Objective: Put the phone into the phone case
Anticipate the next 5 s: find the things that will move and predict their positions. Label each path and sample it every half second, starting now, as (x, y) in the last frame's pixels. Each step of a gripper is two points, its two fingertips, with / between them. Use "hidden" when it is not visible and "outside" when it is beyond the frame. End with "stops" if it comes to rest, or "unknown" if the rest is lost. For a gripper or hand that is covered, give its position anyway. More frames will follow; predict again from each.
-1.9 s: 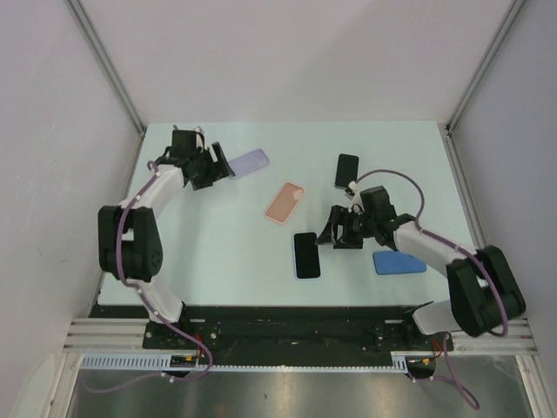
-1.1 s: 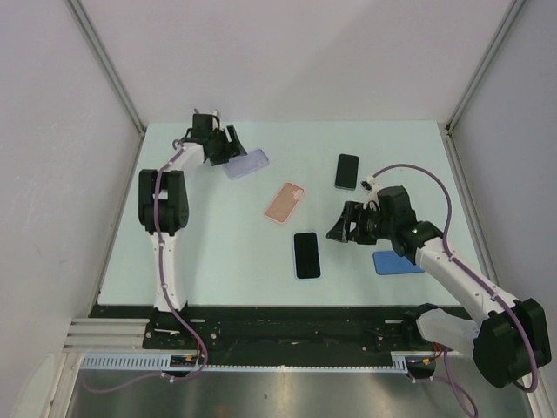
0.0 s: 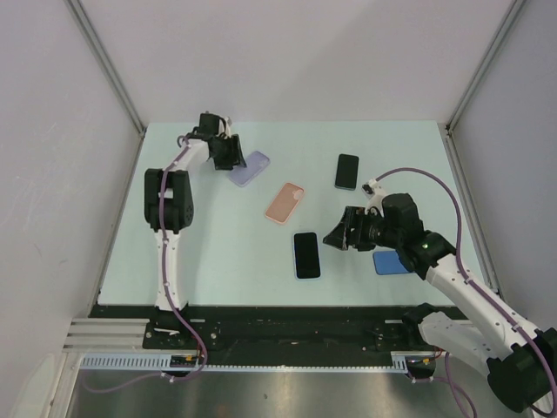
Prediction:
lavender phone case: (249, 169) (246, 188) (244, 211) (249, 241) stops
robot's left gripper: (234, 169)/(246, 166) (237, 186)/(237, 186) (233, 221)/(233, 221) (230, 256)/(241, 254) (239, 236)/(257, 233) (258, 244)/(274, 243) (270, 247)/(285, 245) (278, 250)/(294, 247) (262, 240)/(287, 237) (236, 239)/(264, 237) (227, 251)/(255, 248)
robot's right gripper: (324, 240)/(341, 240) (324, 242)/(341, 242) (326, 249)/(343, 248) (319, 249)/(334, 250) (315, 237)/(327, 238) (313, 234)/(321, 234) (312, 234)/(316, 233) (313, 234)/(316, 233) (318, 233)/(328, 234) (337, 190)/(364, 193) (335, 169)/(360, 173)

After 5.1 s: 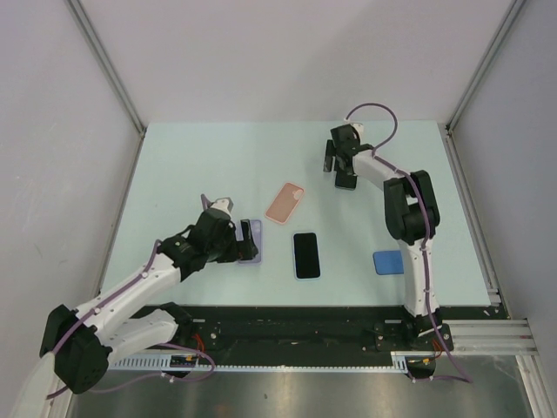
black phone: (346, 172) (347, 172) (348, 179) (338, 199) (334, 208) (326, 211) (309, 212) (306, 215) (299, 204) (292, 184) (291, 177)
robot's left gripper: (228, 252)/(255, 249) (228, 254)/(254, 251) (238, 253)/(263, 250) (245, 219)/(267, 213) (268, 205)/(288, 199) (281, 203)/(298, 198) (290, 199)/(300, 197) (293, 203)/(293, 203) (281, 193)/(281, 193) (272, 178)/(272, 178) (266, 176)/(266, 176)
robot's right gripper: (334, 170)/(359, 173) (338, 173)/(361, 176) (339, 184)/(358, 182) (331, 205)/(348, 198) (327, 218)/(344, 209) (319, 218)/(335, 208) (306, 221)/(319, 206) (305, 226)/(317, 211) (307, 188)/(327, 183) (303, 186)/(314, 195) (304, 179)/(305, 181)

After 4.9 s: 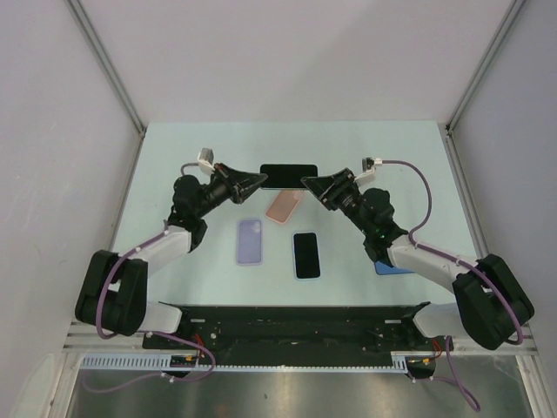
lavender phone case: (249, 241) (249, 241) (249, 241) (249, 241) (249, 242) (260, 251) (266, 259) stops
black phone: (289, 176) (306, 187) (320, 202) (320, 215) (320, 223) (320, 226) (305, 236) (283, 244) (269, 250) stops
robot's left gripper: (267, 176)/(267, 176) (258, 200)/(265, 187) (230, 230)/(249, 221) (227, 230)/(246, 224) (231, 227)/(247, 224) (251, 236)/(252, 236) (248, 240)/(266, 240) (228, 237)/(246, 232) (236, 256)/(250, 252) (252, 272)/(252, 272) (253, 290)/(253, 290)
robot's right gripper: (303, 179)/(306, 183) (316, 182)/(317, 182) (336, 197)/(337, 198) (334, 211)/(335, 211) (335, 216)/(336, 216) (336, 218)/(336, 218) (316, 231)/(317, 230) (283, 232)/(284, 232) (276, 237)/(276, 237) stops

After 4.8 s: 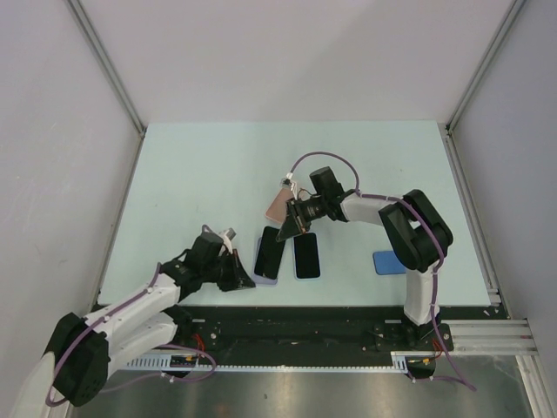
robot's left gripper: (254, 284)/(254, 284) (254, 288)/(254, 288) (255, 283)/(255, 283) (255, 282)/(255, 282) (255, 281)/(255, 281) (245, 268)/(258, 264) (241, 249)/(255, 243) (239, 246)/(253, 239) (241, 248)/(255, 241) (238, 247)/(253, 240) (234, 245)/(249, 238)
robot's right gripper: (278, 239)/(278, 239) (278, 240)/(278, 240) (279, 240)/(279, 240) (279, 242)/(279, 242) (277, 245)/(280, 243) (278, 237)/(285, 234) (281, 223)/(293, 223) (277, 235)/(292, 238) (277, 241)/(293, 246) (279, 246)/(295, 251) (277, 249)/(292, 251)

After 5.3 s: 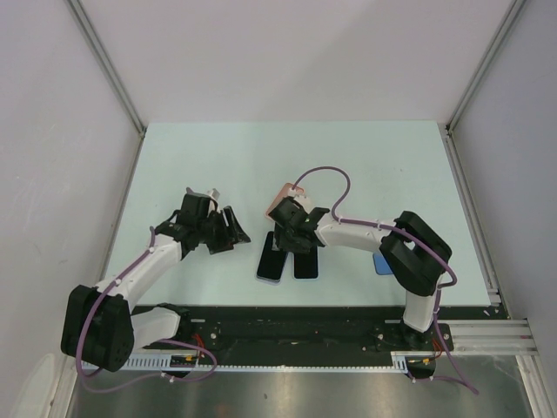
lavender phone case: (273, 257) (273, 257) (273, 257) (273, 257) (267, 256) (251, 259) stops
black phone: (273, 256) (273, 256) (273, 256) (273, 256) (267, 255) (251, 258) stops
robot's right gripper: (277, 248)/(293, 250) (277, 247)/(293, 249) (275, 243)/(292, 245) (275, 250)/(291, 253) (269, 251)/(283, 251) (258, 256)/(266, 255) (258, 254)/(267, 253) (260, 245)/(267, 244) stops

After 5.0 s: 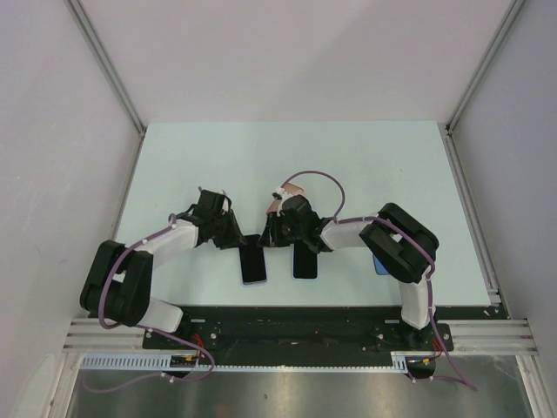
lavender phone case: (252, 259) (252, 259) (252, 259) (252, 259) (254, 258) (255, 258) (257, 256) (260, 251) (264, 245) stops
black phone: (252, 259) (252, 259) (252, 259) (252, 259) (254, 258) (255, 257) (257, 255) (260, 250) (264, 244) stops
robot's left gripper: (241, 245)/(246, 242) (235, 247)/(249, 242) (233, 260)/(245, 255) (242, 261)/(248, 259) (244, 262)/(248, 259) (246, 261)/(250, 259) (246, 262)/(250, 260) (239, 255)/(251, 249) (241, 234)/(251, 227) (247, 223)/(251, 220) (248, 223)/(248, 222)
robot's right gripper: (259, 244)/(263, 244) (257, 247)/(266, 246) (264, 263)/(276, 261) (257, 259)/(269, 258) (255, 255)/(265, 256) (255, 251)/(263, 254) (257, 255)/(261, 256) (260, 252)/(261, 253) (267, 236)/(267, 235) stops

